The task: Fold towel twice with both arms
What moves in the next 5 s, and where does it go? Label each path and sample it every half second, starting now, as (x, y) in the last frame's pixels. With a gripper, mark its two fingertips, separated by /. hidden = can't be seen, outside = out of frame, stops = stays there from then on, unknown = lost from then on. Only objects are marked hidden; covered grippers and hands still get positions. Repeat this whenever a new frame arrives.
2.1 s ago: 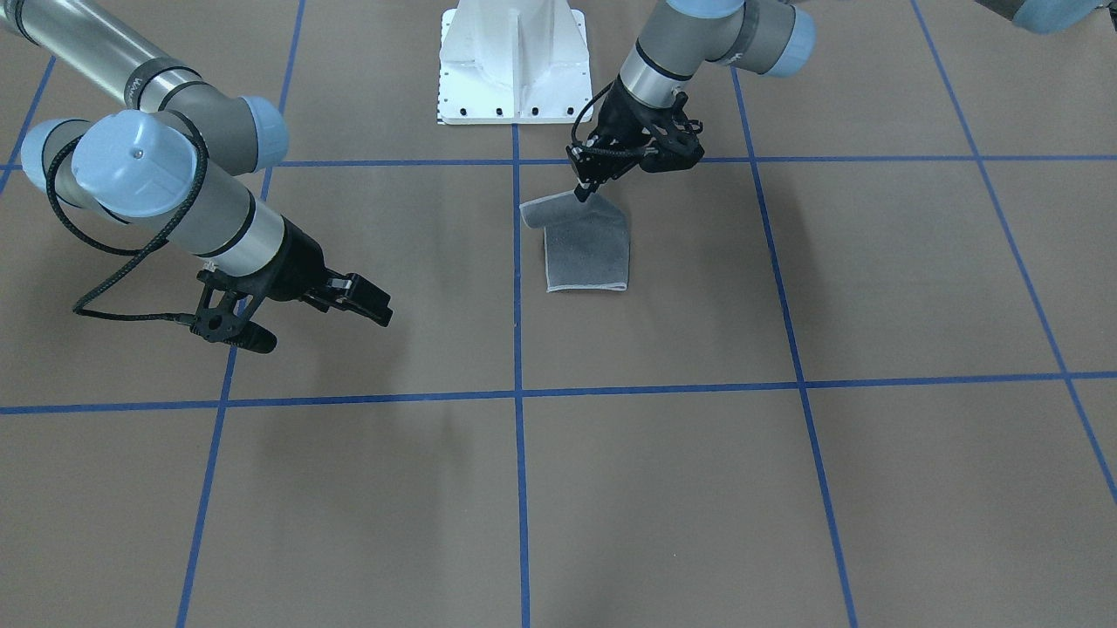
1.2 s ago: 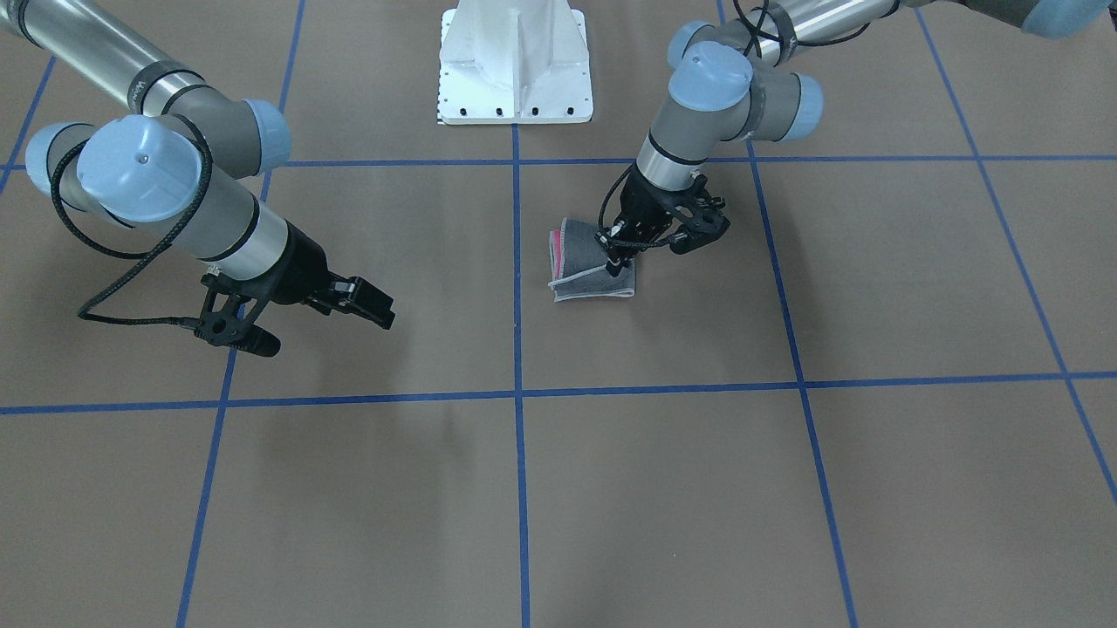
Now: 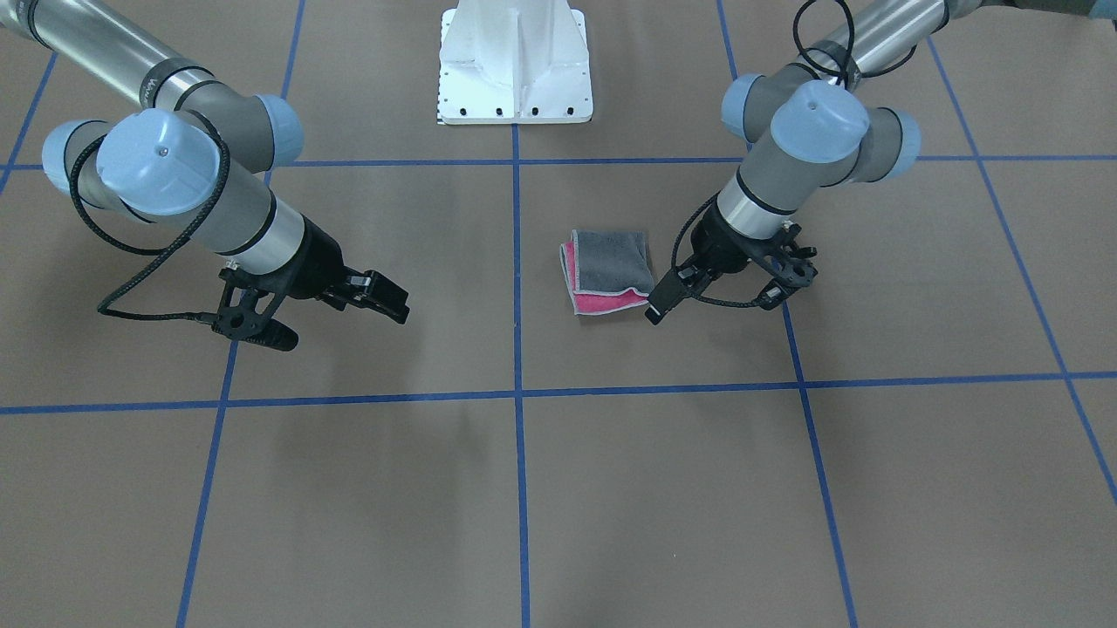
grey and pink towel: (607, 272) (607, 272) (607, 272) (607, 272) (607, 272) (607, 272) (608, 273) (609, 276) (610, 279) (603, 290) (589, 308)
robot's left gripper: (689, 296)/(650, 320) (729, 309)/(688, 332) (737, 312)/(696, 335) (746, 316)/(705, 339) (752, 319)/(711, 341) (757, 322)/(717, 346) (761, 326)/(720, 349) stops
robot's right gripper: (403, 317)/(347, 306) (465, 294)/(408, 290) (536, 275)/(478, 291) (591, 277)/(536, 301) (611, 281)/(566, 303) (608, 291)/(578, 306) (603, 292)/(578, 305) (598, 294)/(581, 302) (589, 299)/(588, 300) (583, 317)/(582, 317) (557, 342)/(556, 343)

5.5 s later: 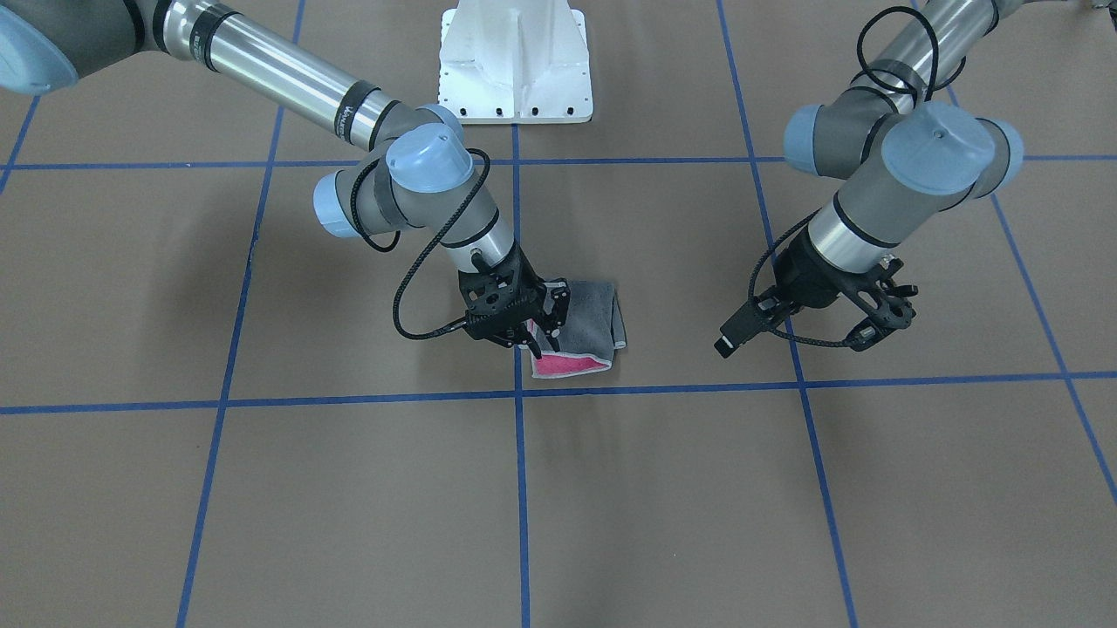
robot's left gripper: (763, 329)/(721, 352) (790, 333)/(747, 354) (994, 352)/(937, 356) outside outside outside outside outside stops
robot's right gripper: (552, 352)/(545, 355) (555, 355)/(498, 374) (353, 419)/(277, 439) (50, 418)/outside outside outside outside outside outside stops

